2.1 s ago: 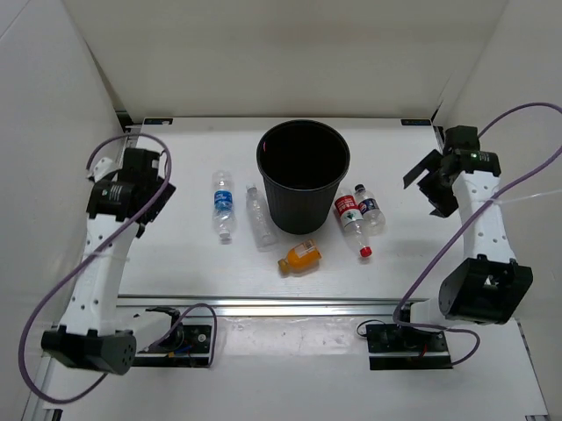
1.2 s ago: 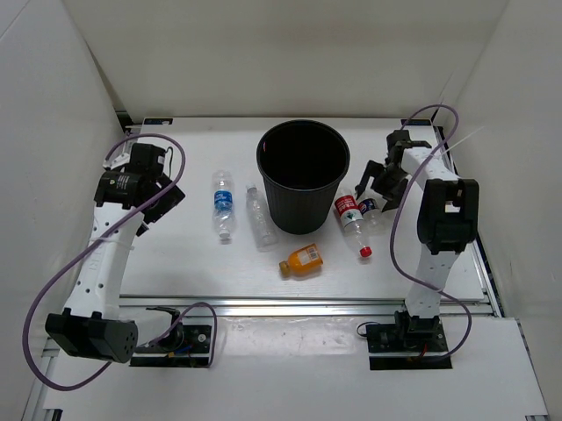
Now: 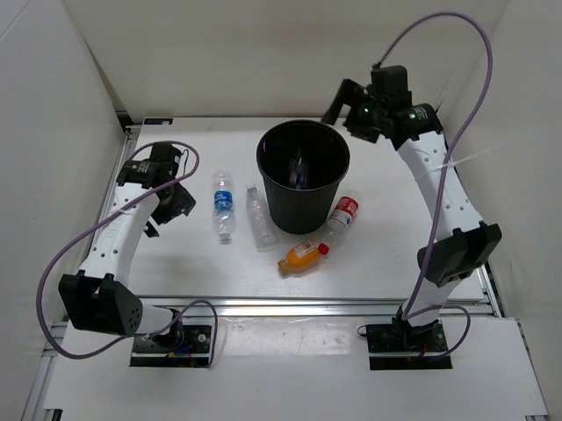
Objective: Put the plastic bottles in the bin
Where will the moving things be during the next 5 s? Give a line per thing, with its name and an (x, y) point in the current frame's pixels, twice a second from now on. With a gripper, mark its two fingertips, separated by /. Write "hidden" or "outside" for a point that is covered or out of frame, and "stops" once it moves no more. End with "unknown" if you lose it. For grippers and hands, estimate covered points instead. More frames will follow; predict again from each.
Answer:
bottle with red label and cap: (340, 220) (339, 220) (346, 223) (380, 186) (325, 156) (300, 171) (307, 187) (307, 187) (307, 187) (310, 186) (312, 182)
bottle with blue label: (223, 206) (223, 206) (223, 206) (223, 206) (223, 206) (222, 201) (220, 196) (238, 163) (280, 89) (299, 171) hidden
robot's left gripper: (157, 233)/(184, 214) (156, 242)/(183, 224) (157, 252)/(184, 234) (163, 249)/(190, 231) (180, 232)/(207, 216) (197, 218)/(223, 207) (214, 214)/(231, 209) (205, 187)/(223, 178) (266, 132)/(289, 127) (265, 142)/(301, 141) (201, 190)/(224, 175)
robot's right gripper: (325, 118)/(353, 131) (360, 186)/(379, 208) (339, 208)/(356, 224) (395, 170)/(408, 183) (332, 76)/(363, 87) (337, 123)/(371, 129) (340, 134)/(374, 139) (336, 138)/(369, 143) (332, 153)/(365, 158) (340, 154)/(373, 160) (345, 158)/(378, 164)

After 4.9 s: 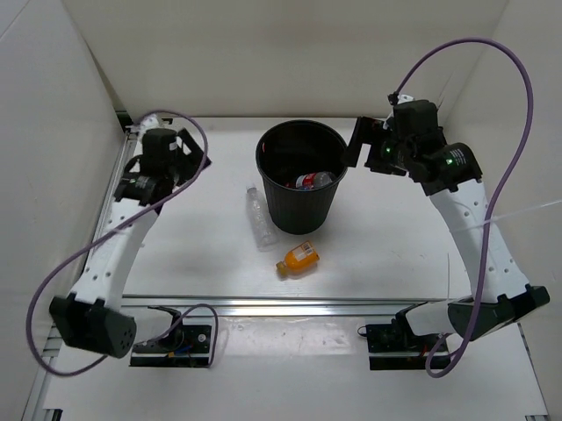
clear unlabelled bottle: (260, 218) (260, 218) (259, 218) (228, 166) (296, 126) (297, 149) stops
orange juice bottle: (299, 259) (299, 259) (299, 259) (299, 259) (299, 259) (299, 259) (299, 259) (298, 258) (297, 253) (316, 224) (329, 148)
robot's left gripper: (182, 175)/(208, 158) (230, 213)/(250, 199) (255, 218)/(267, 210) (222, 167)/(235, 158) (281, 119)/(309, 115) (162, 142)/(191, 122) (152, 218)/(179, 197) (152, 223)/(179, 203) (151, 226)/(179, 206) (151, 226)/(178, 206) (156, 226)/(182, 205)
robot's right gripper: (343, 156)/(376, 163) (347, 165)/(380, 170) (350, 170)/(384, 174) (354, 176)/(387, 183) (361, 181)/(389, 194) (351, 222)/(366, 249) (319, 247)/(333, 275) (303, 244)/(318, 268) (298, 243)/(310, 260) (322, 215)/(332, 235) (336, 123)/(350, 148)

